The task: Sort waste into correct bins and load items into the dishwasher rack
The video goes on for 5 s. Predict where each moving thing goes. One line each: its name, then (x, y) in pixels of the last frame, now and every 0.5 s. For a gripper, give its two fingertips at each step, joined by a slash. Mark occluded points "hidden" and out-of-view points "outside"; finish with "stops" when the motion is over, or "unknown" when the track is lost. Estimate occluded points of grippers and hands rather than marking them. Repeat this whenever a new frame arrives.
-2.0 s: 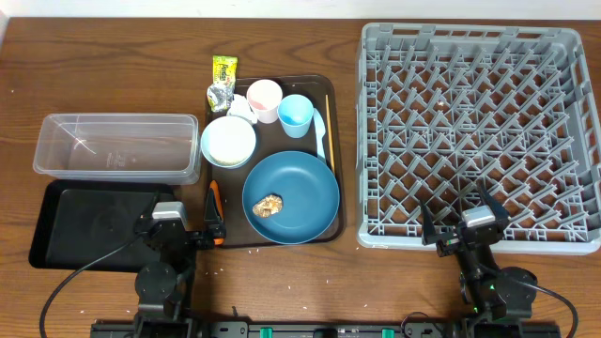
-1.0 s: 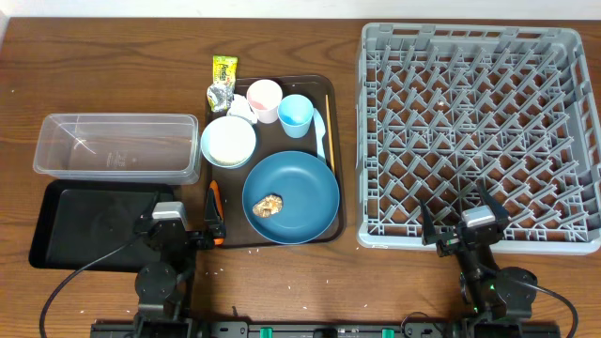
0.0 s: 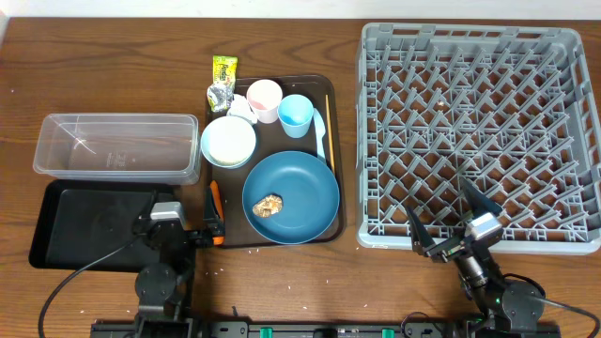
pink cup: (265, 100) (265, 100) (265, 100) (265, 100) (265, 100) (265, 100) (265, 100) (265, 99) (261, 97) (249, 94) (236, 90)
left gripper: (154, 192)/(208, 188) (155, 185)/(213, 181) (246, 172)/(254, 190) (246, 141)/(254, 167) (266, 97)/(269, 120) (269, 76)/(270, 96) (261, 79)/(263, 96) (245, 83)/(252, 94) (246, 90)/(254, 92) (227, 88)/(235, 90) (208, 86)/(216, 88)
right gripper: (407, 206)/(461, 177) (422, 169)/(472, 155) (414, 100)/(433, 142) (412, 107)/(431, 147) (390, 118)/(401, 149) (387, 125)/(393, 153) (391, 127)/(395, 155) (391, 127)/(395, 155) (388, 129)/(394, 156) (374, 137)/(387, 164) (361, 146)/(379, 171)

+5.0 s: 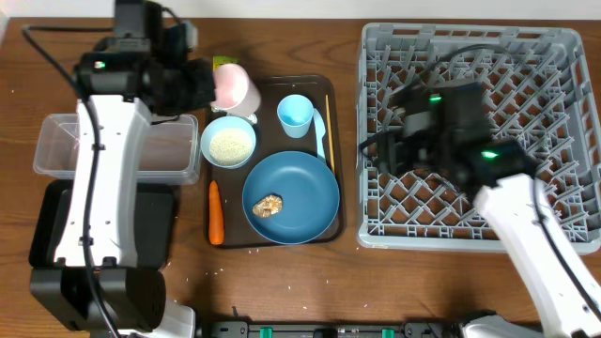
pink cup: (236, 90) (216, 88) (258, 57) (297, 66) (314, 69) (322, 67) (414, 23) (458, 6) (490, 115) (536, 164) (526, 178)
left gripper: (208, 86)/(216, 88) (187, 91)/(194, 93) (232, 57)/(236, 61) (271, 60)/(273, 65) (287, 62)/(289, 68) (295, 60)/(295, 69) (264, 56)/(267, 63) stops
right gripper: (361, 146)/(379, 171) (318, 134)/(316, 183) (343, 89)/(321, 123) (337, 56)/(324, 118) (341, 51)/(326, 111) (353, 49)/(330, 103) (439, 23)/(418, 52) (474, 3)/(455, 8) (495, 113)/(482, 132) (539, 148)/(529, 169) (519, 156)/(538, 183)

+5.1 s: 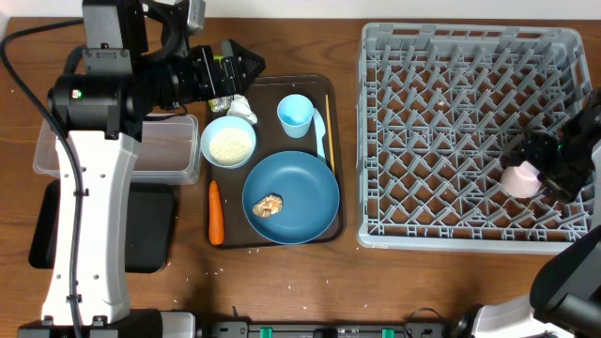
light blue cup: (295, 115) (295, 115) (295, 115) (289, 115) (290, 100) (296, 75) (314, 84) (315, 84) (343, 66) (424, 85) (471, 127)
left gripper: (262, 58)/(265, 65) (280, 101)/(283, 115) (278, 111)/(287, 116) (276, 109)/(284, 111) (273, 92)/(278, 97) (272, 68)/(273, 75) (286, 75)/(286, 83) (285, 73)/(285, 81) (303, 75)/(303, 81) (291, 68)/(291, 74) (286, 65)/(286, 71)
right gripper: (512, 156)/(538, 184) (528, 105)/(522, 126) (472, 98)/(475, 126) (460, 105)/(471, 133) (418, 97)/(418, 130) (352, 83)/(331, 120) (340, 69)/(311, 129) (340, 69)/(315, 119) (371, 55)/(341, 100) (444, 80)/(418, 104) (481, 117)/(462, 138)

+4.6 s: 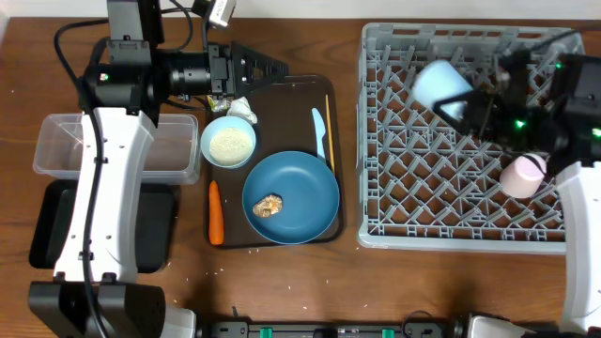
light blue cup: (443, 90) (478, 136) (498, 165) (494, 168) (483, 173) (473, 175) stops
left gripper: (286, 66)/(286, 72) (286, 65)/(286, 71) (286, 63)/(286, 70) (286, 63)/(286, 70) (286, 63)/(286, 70) (286, 64)/(286, 72) (267, 88)/(267, 101) (240, 135)/(241, 155) (241, 166)/(241, 183) (242, 176)/(246, 190) (244, 185)/(251, 197)
right gripper: (460, 86)/(436, 106) (487, 125)/(469, 145) (502, 148)/(488, 170) (497, 151)/(483, 173) (487, 153)/(472, 175) (474, 141)/(463, 163) (439, 109)/(444, 135) (397, 90)/(416, 118) (392, 96)/(406, 120) stops

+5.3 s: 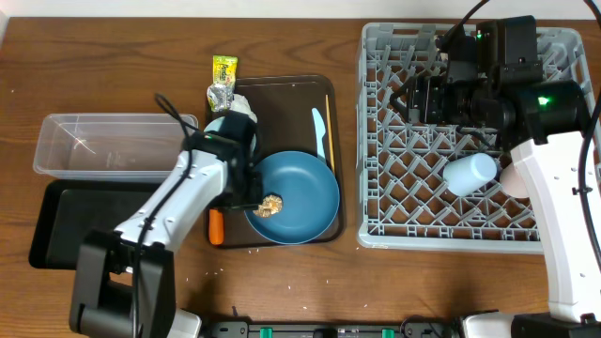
dark blue plate: (291, 197) (308, 193) (301, 195) (284, 199) (277, 200) (277, 200) (276, 198) (274, 189) (271, 179) stops
brown food scrap: (268, 206) hidden (280, 204) (266, 206) hidden hidden hidden hidden hidden hidden hidden
light blue bowl of rice: (228, 142) (228, 142) (228, 142) (228, 142) (228, 142) (228, 142) (228, 140) (228, 131) (228, 122) stops
yellow foil wrapper: (222, 83) (222, 83) (222, 83) (222, 83) (222, 83) (222, 83) (220, 82) (212, 76) (205, 71) (203, 75) (203, 76)
crumpled white napkin: (241, 110) (241, 110) (241, 110) (241, 110) (241, 110) (241, 110) (240, 108) (235, 100) (230, 92) stops
left gripper: (249, 189)/(258, 202) (297, 191)/(294, 208) (294, 190)/(287, 206) (276, 180)/(273, 196) (281, 182)/(282, 196) (300, 192)/(308, 201) (314, 198)/(329, 203) (314, 191)/(328, 196) (313, 184)/(327, 190) (314, 186)/(328, 191) (317, 189)/(328, 194)
right gripper: (392, 96)/(406, 120) (393, 98)/(407, 122) (392, 102)/(407, 125) (392, 105)/(407, 128) (391, 106)/(407, 129) stops

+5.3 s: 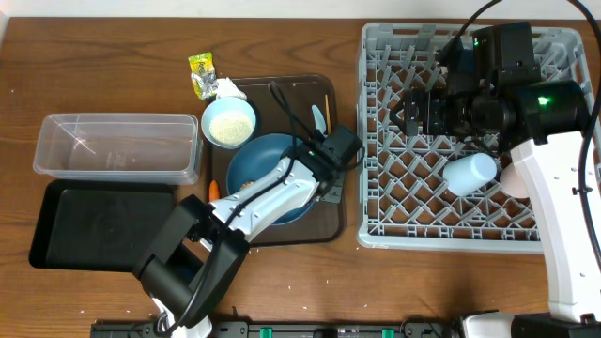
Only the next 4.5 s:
dark blue plate: (274, 179) (255, 169) (135, 182) (81, 186) (71, 182) (88, 175) (72, 183) (103, 165) (216, 145) (289, 72)
brown food scrap: (252, 190) (232, 180) (127, 201) (83, 207) (79, 203) (98, 196) (98, 236) (104, 254) hidden (105, 255)
left gripper: (318, 191)/(328, 195) (299, 173)/(306, 177) (159, 160)/(167, 166) (98, 155)/(104, 161) (88, 156)/(94, 161) (98, 154)/(103, 159) (78, 165)/(84, 170) (112, 154)/(118, 158) (240, 154)/(244, 159) (309, 75)/(312, 81)
right gripper: (390, 112)/(405, 133) (390, 112)/(405, 133) (388, 112)/(404, 133) (388, 113)/(404, 133) (388, 113)/(404, 133) (388, 113)/(404, 133) (388, 113)/(404, 133) (388, 107)/(404, 130) (393, 99)/(409, 123) (458, 89)/(468, 111)

